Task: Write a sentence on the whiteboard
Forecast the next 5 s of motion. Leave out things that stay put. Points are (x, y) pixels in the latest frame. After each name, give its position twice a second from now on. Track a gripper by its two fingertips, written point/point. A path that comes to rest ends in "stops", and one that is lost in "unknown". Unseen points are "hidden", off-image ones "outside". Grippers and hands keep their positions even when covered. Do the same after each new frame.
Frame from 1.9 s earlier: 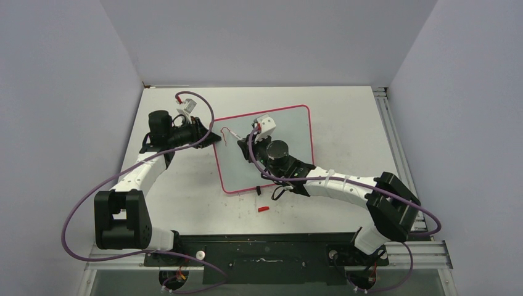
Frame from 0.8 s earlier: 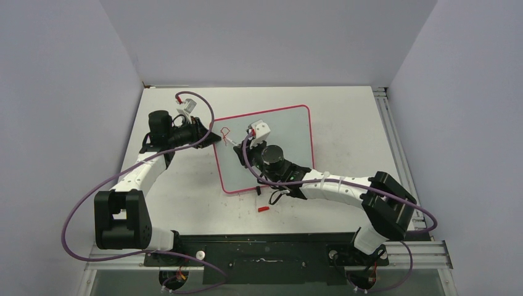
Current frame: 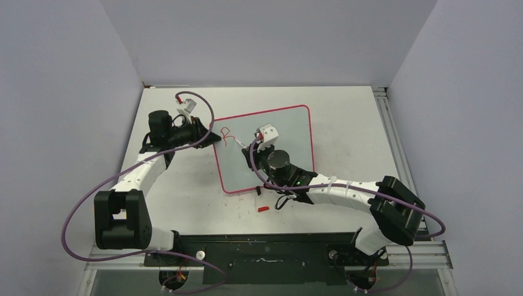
white marker with red tip: (245, 148) (239, 153) (235, 156) (239, 151) (244, 145) (245, 146) (247, 146) (248, 149) stops
robot's right gripper: (244, 149)/(247, 147) (240, 155)/(243, 153) (232, 157)/(235, 155) (236, 150)/(240, 148) (243, 145)/(246, 144) (244, 147)/(247, 145) (245, 145)/(248, 144) (246, 145)/(250, 143) (248, 151)/(252, 150) stops

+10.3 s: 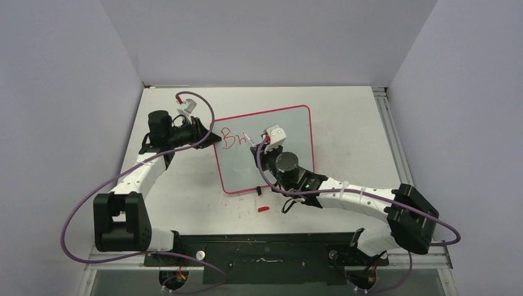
white marker with red tip: (253, 145) (258, 145) (260, 148) (259, 149) (257, 148) (258, 151) (258, 153) (258, 153) (258, 158) (257, 159) (257, 152)
robot's right gripper: (252, 147)/(256, 145) (259, 148)/(262, 146) (258, 150)/(262, 148) (258, 152)/(262, 150) (256, 150)/(260, 148) (255, 153)/(259, 151) (258, 154)/(261, 152) (258, 154)/(262, 152) (259, 163)/(262, 161) (256, 164)/(259, 162) (257, 150)/(261, 148)

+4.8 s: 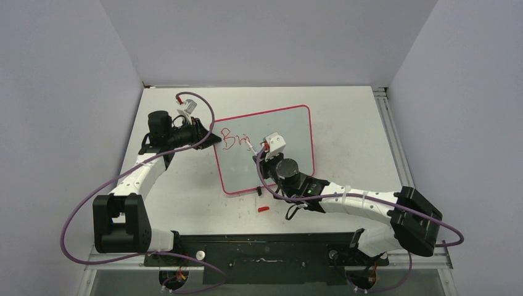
white marker with red tip: (256, 155) (259, 146) (261, 143) (260, 150) (259, 152) (260, 151) stops
robot's right gripper: (255, 156)/(258, 154) (261, 146)/(265, 145) (260, 146)/(263, 145) (260, 149)/(263, 147) (260, 161)/(264, 159) (261, 158)/(264, 156) stops

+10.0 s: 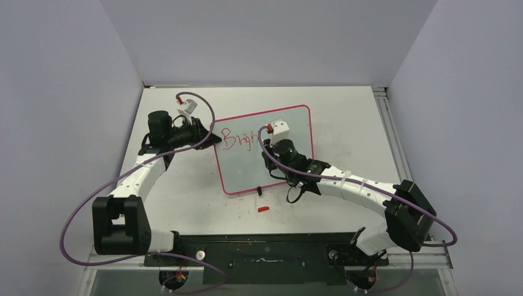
robot's right gripper: (264, 153)/(267, 152) (264, 156)/(267, 154) (266, 165)/(269, 164) (270, 166)/(273, 165) (270, 161)/(273, 160) (269, 161)/(272, 160) (270, 162)/(273, 161) (272, 162)/(276, 161) (273, 159)/(276, 158) (270, 161)/(274, 160) (270, 162)/(273, 161)

